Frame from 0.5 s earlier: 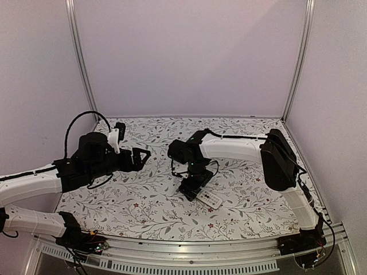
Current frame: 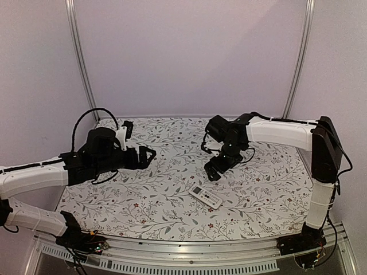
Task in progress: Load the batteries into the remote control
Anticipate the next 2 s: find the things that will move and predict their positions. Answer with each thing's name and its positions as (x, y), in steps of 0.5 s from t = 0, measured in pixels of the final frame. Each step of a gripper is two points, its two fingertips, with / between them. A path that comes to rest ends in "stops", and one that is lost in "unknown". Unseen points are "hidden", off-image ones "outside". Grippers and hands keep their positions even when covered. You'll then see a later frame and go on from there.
white remote control: (205, 197) (205, 198) (201, 199) (194, 199) (194, 199)
robot's left gripper: (136, 153)/(155, 153) (136, 153)/(156, 153) (137, 153)/(157, 154) (140, 150)/(160, 150) (126, 132)/(146, 128)
robot's right gripper: (210, 181)/(226, 168) (221, 187)/(236, 172) (213, 205)/(228, 189) (204, 206)/(221, 193) (237, 147)/(254, 146)

